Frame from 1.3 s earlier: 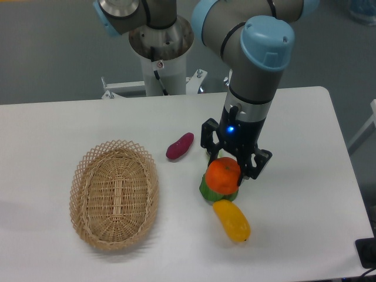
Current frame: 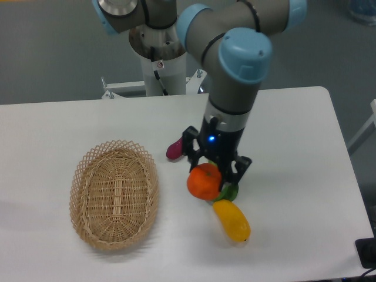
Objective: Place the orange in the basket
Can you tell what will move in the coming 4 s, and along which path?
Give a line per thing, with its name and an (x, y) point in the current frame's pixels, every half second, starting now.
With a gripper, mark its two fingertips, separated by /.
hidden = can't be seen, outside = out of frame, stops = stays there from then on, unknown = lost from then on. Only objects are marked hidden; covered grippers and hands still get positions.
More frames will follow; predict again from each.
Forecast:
orange: (204, 182) (156, 198) (129, 203) (123, 200) (117, 196) stops
gripper: (219, 186)/(197, 172) (169, 203)/(148, 191) (140, 205)/(121, 194) (132, 202)/(115, 190) (126, 198)/(110, 187) (124, 197)/(106, 185) (126, 199)/(104, 183) (126, 200)/(102, 183) (133, 201)/(107, 185)

